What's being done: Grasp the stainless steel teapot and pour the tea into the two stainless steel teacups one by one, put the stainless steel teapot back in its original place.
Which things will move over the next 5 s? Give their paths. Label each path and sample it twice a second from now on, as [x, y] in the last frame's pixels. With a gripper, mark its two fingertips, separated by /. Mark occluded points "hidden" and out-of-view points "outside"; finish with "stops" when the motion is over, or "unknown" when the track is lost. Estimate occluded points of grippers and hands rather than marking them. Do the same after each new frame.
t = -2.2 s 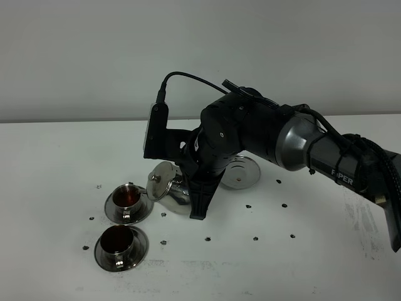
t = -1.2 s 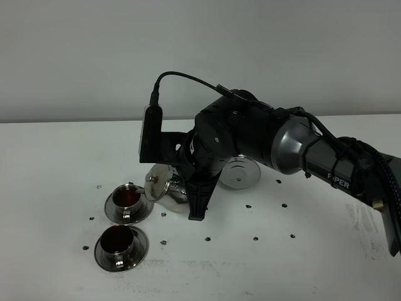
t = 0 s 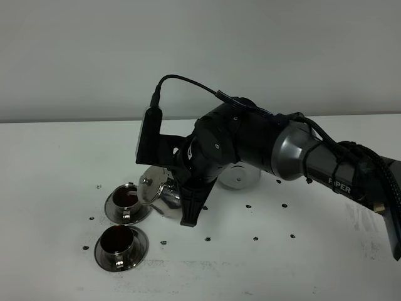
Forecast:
stainless steel teapot: [163, 191] [167, 191] [168, 188] [172, 178] [178, 171] [179, 179] [175, 187] [177, 191] [193, 171] [235, 141] [246, 137]
black robot gripper: [175, 188]/[180, 181] [179, 190]/[184, 183] [180, 189]/[186, 181] [185, 182]/[191, 176] [190, 179]/[197, 173] [190, 188]/[197, 183] [186, 197]/[193, 192] [188, 199]/[196, 195] [203, 178]/[211, 174] [244, 151]/[252, 148] [254, 149]/[262, 146]

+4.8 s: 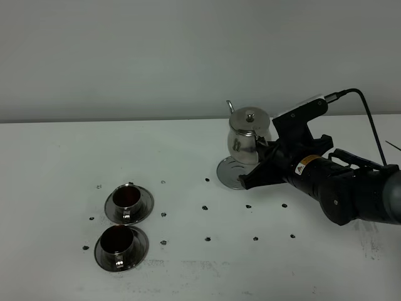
stainless steel teapot: [249, 135] [244, 138] [240, 142] [238, 150] [236, 157] stops
black robot gripper: [257, 148]/[265, 145] [251, 150]/[260, 147] [247, 155]/[255, 152] [245, 162]/[254, 159] [244, 169]/[252, 165] [244, 170]/[252, 167] [243, 169]/[252, 165] [239, 171]/[256, 164] [238, 176]/[264, 165] [246, 178]/[271, 166] [254, 181]/[272, 165]

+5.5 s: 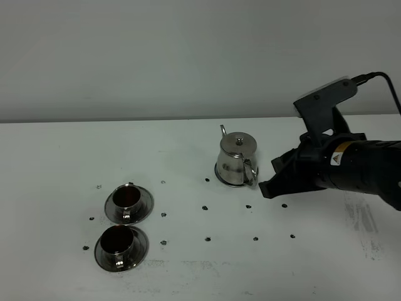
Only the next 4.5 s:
black robot gripper: [263, 184]/[274, 163] [336, 199]/[343, 168] outside outside outside outside outside outside outside outside

